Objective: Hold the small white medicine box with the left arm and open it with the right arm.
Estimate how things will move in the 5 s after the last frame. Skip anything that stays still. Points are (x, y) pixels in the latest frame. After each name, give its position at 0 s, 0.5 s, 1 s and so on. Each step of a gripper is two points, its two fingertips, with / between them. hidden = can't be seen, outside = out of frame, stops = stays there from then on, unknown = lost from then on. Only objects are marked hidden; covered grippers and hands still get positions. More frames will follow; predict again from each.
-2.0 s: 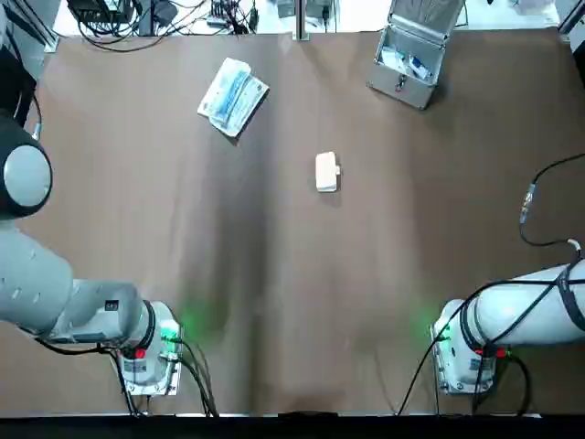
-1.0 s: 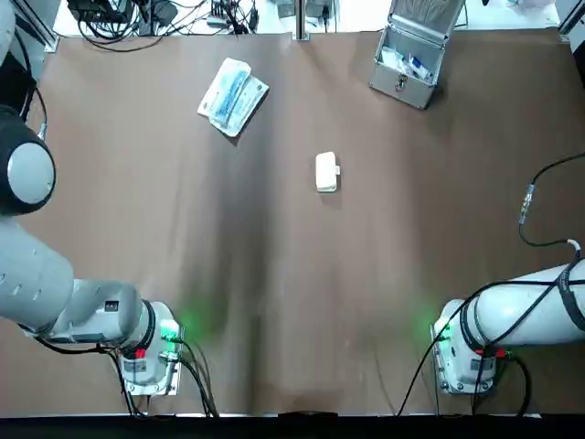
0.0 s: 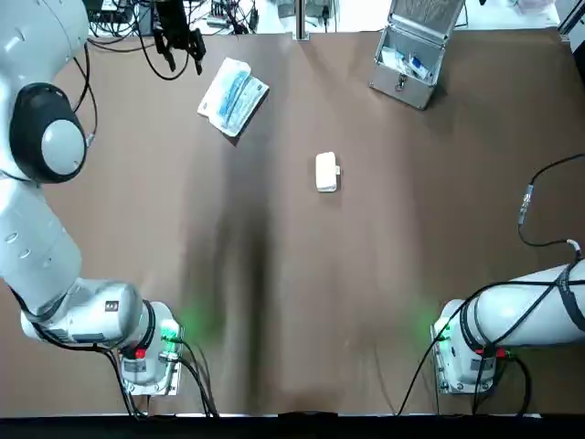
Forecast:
left gripper: (173, 70)/(199, 74) (195, 74)/(219, 77) (217, 73)/(237, 76) (238, 71)/(253, 74) (261, 78)/(267, 76) (275, 93)/(281, 82) (284, 112)/(293, 92) (291, 133)/(304, 106) (298, 144)/(311, 117) (306, 153)/(316, 127) (309, 168)/(319, 145)
right gripper: (450, 3)/(483, 5) (450, 3)/(483, 5) (450, 3)/(483, 5) (450, 3)/(483, 5) (450, 3)/(483, 5) (449, 4)/(482, 7) (440, 23)/(471, 26) (420, 66)/(447, 71) (396, 91)/(420, 100) (371, 112)/(391, 124) (361, 134)/(375, 144)

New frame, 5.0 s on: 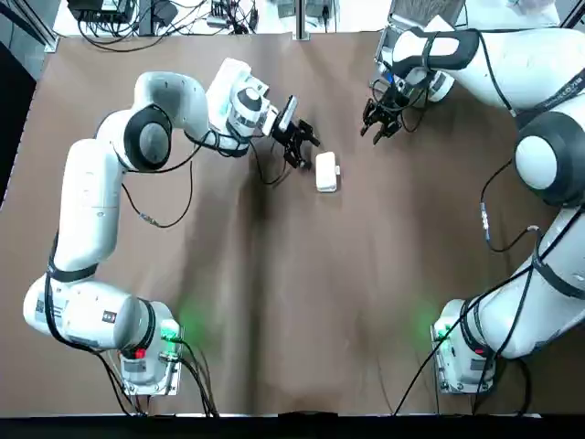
left gripper: (309, 168)/(319, 145) (313, 176)/(322, 152) (315, 180)/(323, 157) (316, 179)/(323, 158) (315, 176)/(321, 157) stops
right gripper: (361, 134)/(375, 144) (353, 155)/(358, 157) (348, 166)/(351, 167) (344, 171)/(347, 174) (340, 173)/(344, 176) (337, 175)/(340, 178) (336, 175)/(338, 178) (332, 171)/(334, 174) (328, 167)/(330, 170) (322, 167)/(324, 170) (318, 166)/(320, 169)

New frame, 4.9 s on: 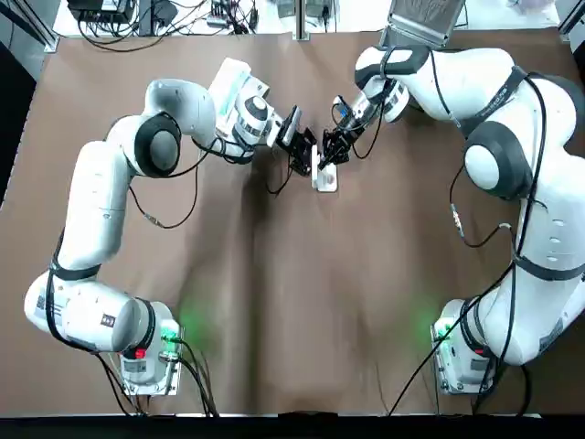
left gripper: (314, 173)/(320, 155) (314, 173)/(320, 155) (309, 165)/(317, 144) (289, 136)/(298, 114) (269, 107)/(276, 88) (253, 87)/(260, 72) (237, 72)/(241, 58) (217, 59)/(220, 42) (207, 45)/(209, 35) (198, 39)/(200, 34) (186, 38)/(187, 32)
right gripper: (318, 166)/(320, 169) (317, 166)/(319, 169) (316, 166)/(318, 169) (312, 170)/(314, 172) (309, 174)/(311, 177) (307, 176)/(308, 179) (305, 177)/(307, 179) (311, 163)/(313, 165) (338, 130)/(341, 133) (371, 92)/(380, 96) (402, 55)/(421, 61)

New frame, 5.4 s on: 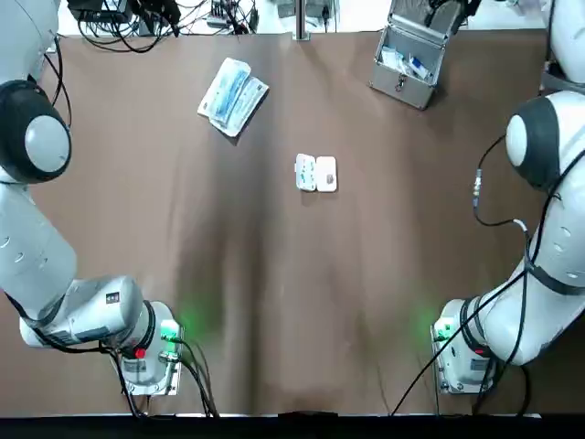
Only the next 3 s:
left gripper: (175, 37)/(177, 30) (152, 30)/(169, 27) (110, 21)/(136, 22) outside outside outside outside
right gripper: (427, 26)/(454, 32) (450, 20)/(479, 25) (475, 9)/(507, 11) (492, 7)/(527, 8) (498, 7)/(534, 5) outside outside

